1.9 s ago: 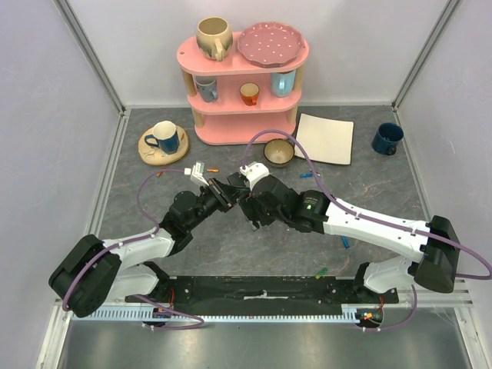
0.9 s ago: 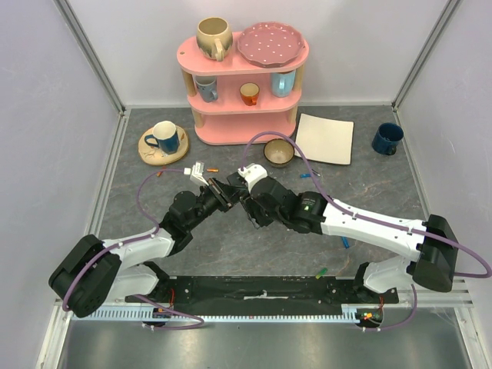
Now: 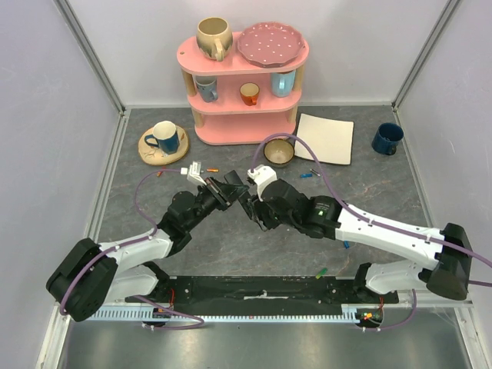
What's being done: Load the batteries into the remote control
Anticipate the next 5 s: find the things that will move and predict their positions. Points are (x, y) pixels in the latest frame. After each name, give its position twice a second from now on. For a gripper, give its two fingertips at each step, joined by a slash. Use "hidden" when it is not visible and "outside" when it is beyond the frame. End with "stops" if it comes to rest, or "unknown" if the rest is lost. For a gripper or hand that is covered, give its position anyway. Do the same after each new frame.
black remote control: (242, 196) (229, 201) (222, 219) (221, 223) (222, 225) (222, 228) (222, 226) (223, 225) (224, 226) stops
robot's left gripper: (246, 186)/(247, 186) (232, 189)/(233, 188) (229, 213)/(229, 213) (228, 214)/(228, 215) (228, 215)/(228, 216) (229, 219)/(229, 219) (226, 216)/(226, 216) (230, 216)/(230, 216) (231, 217)/(231, 218) stops
robot's right gripper: (255, 217)/(264, 210) (295, 200)/(305, 197) (312, 206)/(322, 204) (307, 204)/(325, 201) (310, 182)/(333, 182) (306, 186)/(327, 187) (297, 190)/(317, 189) (297, 187)/(318, 187) (301, 177)/(321, 179) (309, 167)/(324, 169) (309, 169)/(321, 170)

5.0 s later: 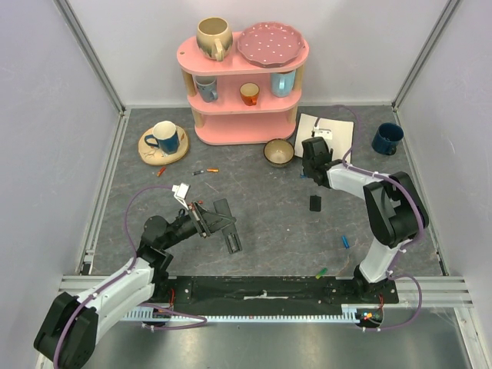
robot's right gripper: (309, 169)/(321, 170) (313, 170)/(323, 171) (313, 172)/(320, 172) (314, 172)/(318, 173) (316, 173)/(317, 173) (319, 170)/(320, 170) (267, 189)/(268, 188) (275, 210)/(275, 209) (270, 217)/(270, 216) (268, 220)/(269, 214) (265, 212)/(271, 197)

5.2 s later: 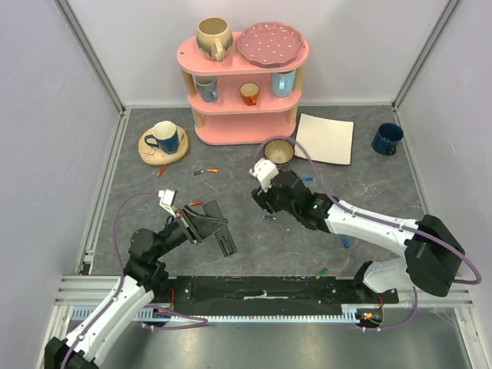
robot's right gripper: (261, 200)/(275, 185) (257, 202)/(280, 203) (261, 214)/(282, 216) (261, 214)/(280, 216) (262, 215)/(279, 216) (263, 216)/(276, 217) (267, 217)/(278, 216) (259, 203)/(267, 193) (262, 226)/(265, 215) (263, 230)/(266, 219) (263, 232)/(269, 215)

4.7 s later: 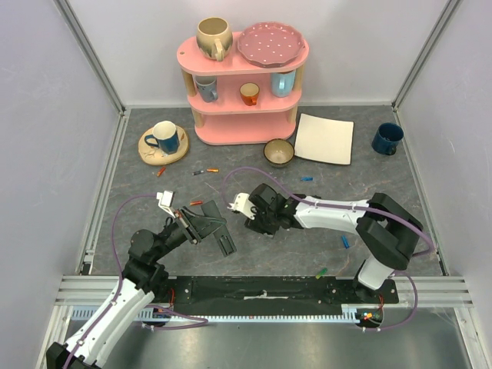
robot's right gripper: (263, 231)/(268, 218) (263, 229)/(271, 210) (257, 202)/(275, 194) (271, 210)/(286, 210) (269, 214)/(281, 213) (265, 219)/(276, 219) (265, 219)/(272, 219) (268, 220)/(269, 220) (263, 220)/(269, 220) (263, 222)/(269, 221) (267, 222)/(268, 222)

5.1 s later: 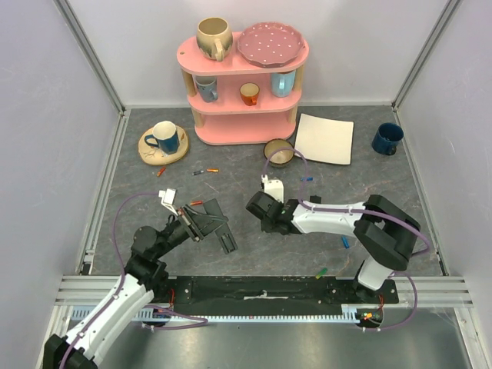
black remote control: (221, 226) (226, 222) (232, 218) (235, 213) (236, 211) (237, 210) (236, 210) (235, 207) stops
robot's left gripper: (227, 217)/(227, 217) (234, 214)/(235, 214) (237, 206)/(237, 205) (241, 203)/(242, 202) (243, 203)/(243, 202) (244, 201)/(244, 201) (244, 201)/(244, 200) (243, 198)/(243, 197) stops
robot's right gripper: (269, 223)/(269, 223) (268, 195)/(269, 195) (259, 206)/(260, 205) (243, 215)/(244, 215) (240, 213)/(240, 212) (239, 213)/(240, 212) (240, 213)/(240, 212) (240, 215)/(240, 214) stops

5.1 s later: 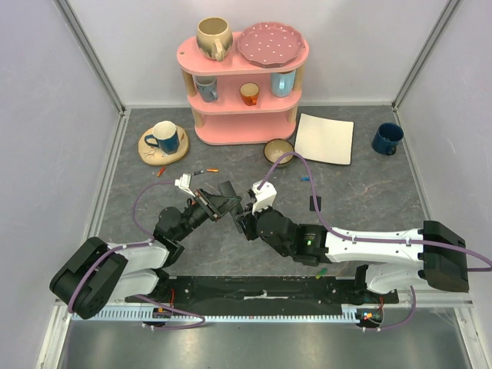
robot's right gripper: (237, 217)/(238, 217) (237, 218)/(237, 218) (237, 219)/(237, 219) (236, 218)/(238, 218) (236, 219)/(240, 216) (233, 219)/(243, 214) (232, 219)/(244, 213) (231, 217)/(244, 210) (234, 212)/(248, 205) (247, 201)/(266, 198) (237, 210)/(252, 211)

